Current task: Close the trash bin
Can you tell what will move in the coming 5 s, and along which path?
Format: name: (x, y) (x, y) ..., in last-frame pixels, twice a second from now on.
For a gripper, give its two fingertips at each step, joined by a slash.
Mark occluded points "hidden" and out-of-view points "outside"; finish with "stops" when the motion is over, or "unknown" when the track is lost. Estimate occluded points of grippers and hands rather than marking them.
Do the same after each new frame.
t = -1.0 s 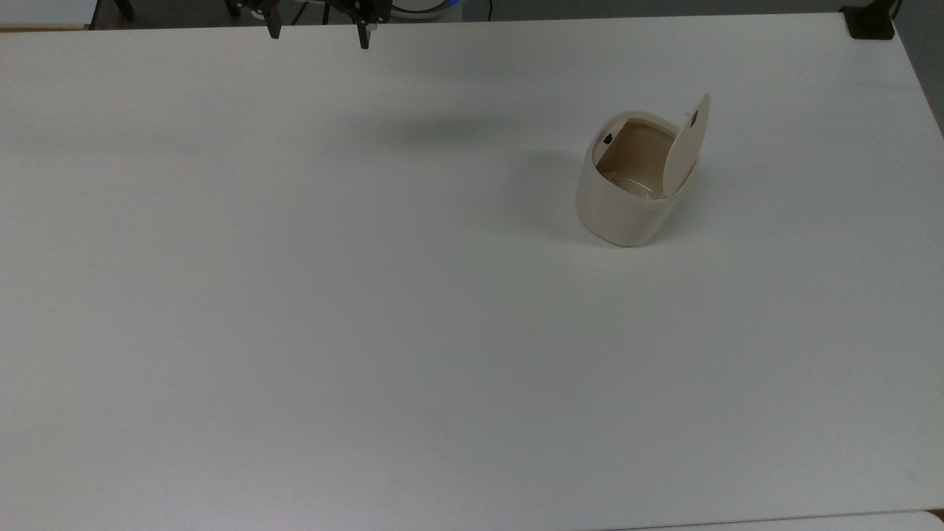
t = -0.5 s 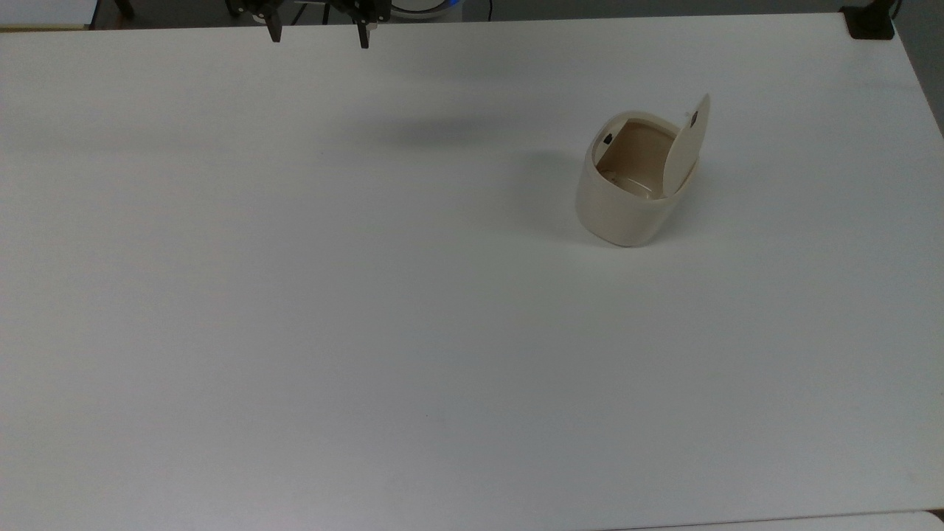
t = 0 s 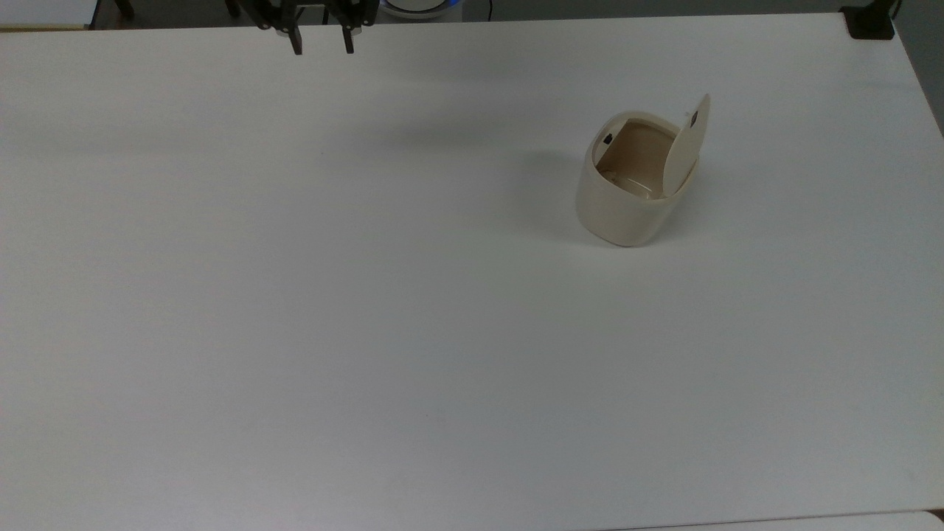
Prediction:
beige trash bin lid: (686, 148) (686, 148) (686, 148) (686, 148) (681, 146) (658, 146) (645, 153) stops
gripper: (303, 49)/(351, 48) (421, 83)/(422, 83) (583, 112)/(583, 112) (717, 99)/(718, 99) (701, 127)/(701, 127) (634, 116)/(634, 115) (605, 129)/(605, 128) (604, 137)/(604, 137) (607, 139)/(608, 139) (492, 128)/(524, 116) (329, 62)/(409, 62)

